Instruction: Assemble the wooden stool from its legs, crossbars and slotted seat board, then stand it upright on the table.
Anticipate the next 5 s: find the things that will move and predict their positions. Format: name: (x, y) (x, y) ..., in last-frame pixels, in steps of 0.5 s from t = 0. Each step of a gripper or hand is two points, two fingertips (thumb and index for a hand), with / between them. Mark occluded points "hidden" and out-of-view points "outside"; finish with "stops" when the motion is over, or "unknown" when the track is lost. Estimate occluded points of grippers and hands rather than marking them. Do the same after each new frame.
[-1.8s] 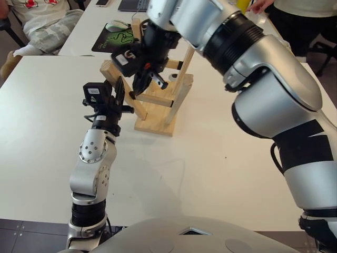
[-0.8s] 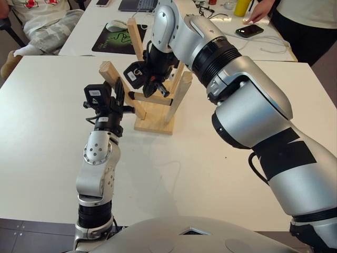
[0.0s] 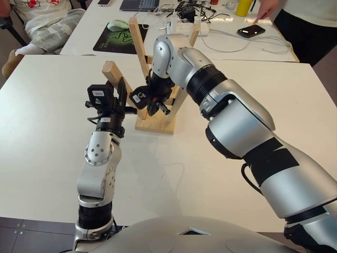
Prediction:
left gripper: (109, 80)/(122, 77) (108, 79)/(122, 77) (107, 79)/(121, 77) (104, 82)/(118, 79) (104, 85)/(118, 81) (104, 87)/(118, 84) (103, 89)/(117, 87) outside outside (79, 12)/(88, 11) (85, 21)/(93, 20)
right gripper: (148, 114)/(151, 116) outside outside (215, 69)/(219, 69) (216, 91)/(219, 91) (202, 101)/(205, 101) (196, 107)/(198, 106) (193, 111)/(195, 109) (191, 113)/(192, 112) stops
human hand on the right: (263, 19)/(253, 23) outside outside outside (318, 27)/(313, 21) outside outside outside outside outside outside

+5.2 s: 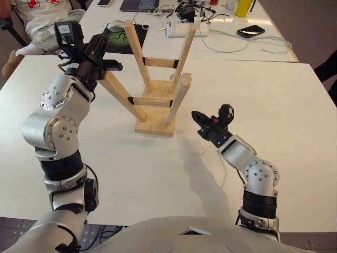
left gripper: (97, 35)/(104, 33) outside outside (86, 19)/(94, 18) (72, 66)/(79, 63) (86, 75)/(91, 72) (96, 73)/(100, 71) (74, 59)/(76, 56) (80, 36)/(82, 33) (97, 26)/(100, 24) (65, 29)/(68, 26)
right gripper: (192, 113)/(193, 111) (190, 113)/(191, 111) (190, 113)/(191, 111) (200, 102)/(202, 101) (225, 74)/(228, 74) (211, 60)/(214, 61) (204, 56)/(207, 57) (211, 60)/(214, 61) (223, 57)/(227, 58) (171, 63)/(175, 63) (165, 89)/(168, 89)

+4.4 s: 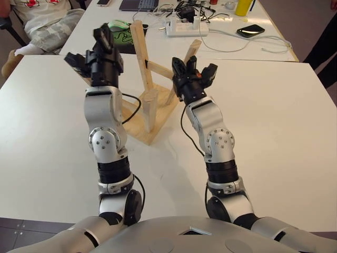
wooden stool: (146, 91) (147, 91) (147, 91) (145, 91) (145, 91) (145, 91) (145, 92) (152, 90) (164, 86) (170, 84) (170, 86)
left gripper: (103, 26)/(106, 23) (71, 28)/(74, 26) (39, 31)/(43, 28) (19, 33)/(23, 31) (24, 33)/(27, 30) (31, 29)/(34, 26) (32, 29)/(35, 26) (35, 27)/(38, 24) (38, 25)/(41, 22) (50, 33)/(53, 30) (76, 56)/(79, 52)
right gripper: (173, 57)/(176, 58) (167, 84)/(169, 84) (161, 111)/(162, 109) (168, 133)/(169, 129) (152, 127)/(159, 117) (148, 128)/(156, 117) (142, 126)/(151, 113) (153, 121)/(162, 108) (174, 113)/(183, 101) (196, 104)/(204, 93) (218, 93)/(226, 82)

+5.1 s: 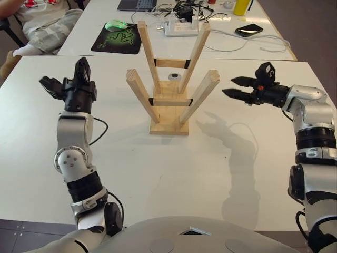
left gripper: (81, 60)/(84, 57) (91, 57)/(94, 54) (101, 54)/(104, 51) (111, 52)/(114, 49) (110, 51)/(113, 48) (102, 44)/(105, 41) (106, 31)/(109, 28) (71, 81)/(74, 79) (117, 75)/(121, 72) (100, 81)/(103, 79) (115, 63)/(118, 60)
right gripper: (222, 90)/(231, 80) (221, 75)/(228, 69) (220, 60)/(225, 57) (219, 44)/(222, 45) (219, 52)/(223, 53) (216, 64)/(220, 65) (203, 73)/(207, 73) (246, 74)/(250, 74) (220, 66)/(223, 65) (231, 68)/(234, 68) (223, 62)/(226, 62)

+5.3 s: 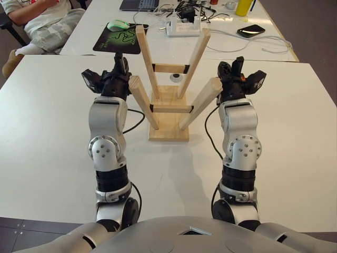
left gripper: (122, 59)/(125, 56) (47, 73)/(51, 70) (127, 59)/(130, 56) (105, 72)/(109, 70) (127, 31)/(133, 30) outside outside outside (157, 45)/(163, 44) outside (103, 0)/(111, 0)
right gripper: (220, 62)/(224, 62) (272, 71)/(276, 70) (220, 69)/(224, 69) (229, 50)/(233, 50) outside (219, 21)/(223, 20) (217, 24)/(221, 23) (217, 28)/(221, 27) (221, 28)/(224, 27) (222, 19)/(226, 18) outside

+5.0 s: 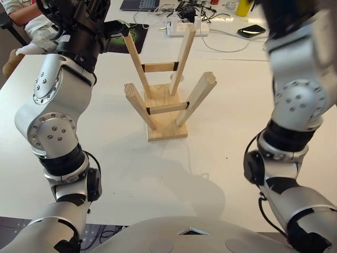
wooden stool: (164, 92) (167, 90) (168, 89) (163, 90) (158, 92) (155, 94) (147, 95) (136, 96) (131, 96) (132, 96) (135, 94)
left gripper: (103, 0)/(111, 0) (98, 0)/(106, 0) (85, 6)/(92, 4) (77, 20)/(84, 18) (54, 17)/(61, 15) (71, 40)/(79, 39) (82, 72)/(97, 73) (69, 96)/(89, 100) (76, 120)/(89, 132) (100, 121)/(109, 136) (108, 119)/(118, 133)
right gripper: outside (216, 0)/(221, 0) (227, 4)/(231, 3) (196, 81)/(201, 72) (185, 119)/(190, 106) (197, 94)/(201, 83) (192, 85)/(197, 74) (181, 102)/(187, 88) (185, 125)/(187, 111) (172, 134)/(173, 121) (162, 129)/(165, 116)

